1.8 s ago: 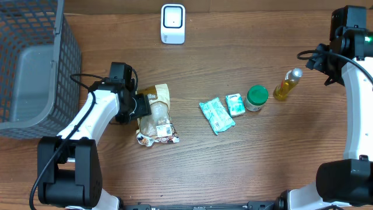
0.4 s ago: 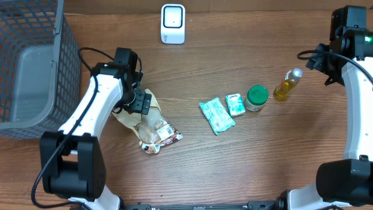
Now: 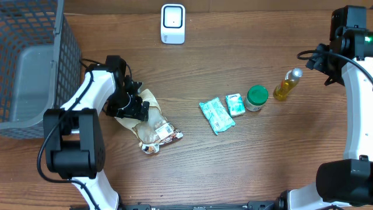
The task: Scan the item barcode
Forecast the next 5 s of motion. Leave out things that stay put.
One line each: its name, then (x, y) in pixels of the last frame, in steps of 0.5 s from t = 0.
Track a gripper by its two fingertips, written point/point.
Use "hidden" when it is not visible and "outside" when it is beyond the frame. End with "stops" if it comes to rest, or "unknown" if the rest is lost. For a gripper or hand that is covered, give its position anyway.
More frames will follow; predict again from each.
beige and brown snack pouch: (149, 122) (152, 125) (161, 126) (161, 126) (161, 127) (162, 129) (163, 130) (164, 126) (165, 121) (167, 116) (167, 116)
robot's left gripper: (126, 117)/(148, 120) (135, 121)/(150, 121) (144, 115)/(162, 112) (127, 99)/(151, 100) (125, 122)/(148, 120) (135, 120)/(142, 119) (155, 149)/(156, 149) (168, 144)/(168, 144) (161, 128)/(161, 128) (144, 113)/(161, 111) (140, 119)/(166, 116)

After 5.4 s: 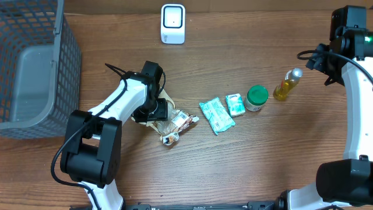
beige and brown snack pouch: (167, 117) (168, 117) (167, 117) (167, 117) (168, 118) (172, 108) (177, 79) (178, 66) (175, 80) hidden hidden
robot's left gripper: (148, 121)/(163, 120) (146, 122)/(165, 120) (143, 115)/(168, 112) (141, 116)/(167, 113) (157, 117)/(162, 117) (165, 103)/(165, 103) (168, 62)/(168, 62) (167, 57)/(167, 57) (165, 73)/(165, 73) (150, 33)/(150, 33) outside

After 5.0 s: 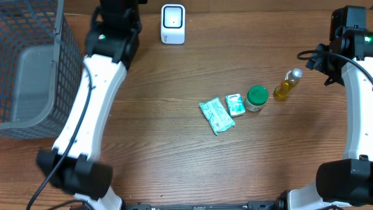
beige and brown snack pouch: hidden (152, 1) (165, 5) (172, 6) (173, 7) (175, 9) (161, 3) (167, 33) (185, 56) (189, 100) (194, 112)
robot's left gripper: outside outside outside (174, 6)/(174, 6) (171, 3)/(171, 3) (172, 2)/(172, 3) outside (157, 30)/(157, 30) (174, 48)/(174, 48) (182, 98)/(185, 98) (169, 111)/(196, 110)

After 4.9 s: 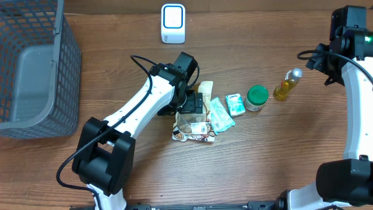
robot's right gripper: (319, 65)/(351, 82) (319, 65)/(351, 82) (319, 65)/(351, 82) (319, 65)/(351, 82) (319, 65)/(351, 82) (305, 58)/(343, 75) (330, 78)/(372, 98) (315, 102)/(358, 115) (288, 109)/(323, 115) (270, 112)/(297, 112) (276, 112)/(301, 106)

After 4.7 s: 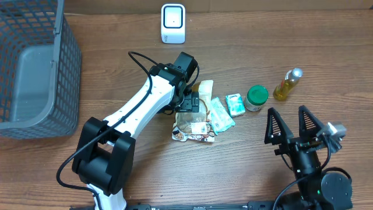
robot's right gripper: (273, 109)/(298, 106) (276, 114)/(300, 107) (272, 115)/(296, 108) (266, 114)/(290, 112) (260, 118)/(285, 117) stops

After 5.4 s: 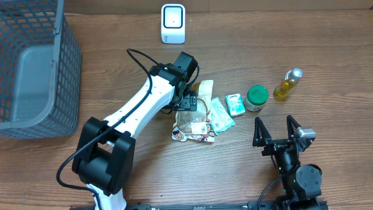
robot's left gripper: (161, 107)/(188, 106) (159, 106)/(186, 105) (151, 103)/(180, 101) (135, 122)/(162, 116) (129, 137)/(155, 132) (127, 137)/(153, 131) (124, 140)/(150, 134) (122, 140)/(147, 134) (112, 134)/(138, 127) (104, 127)/(132, 123) (103, 124)/(133, 124)

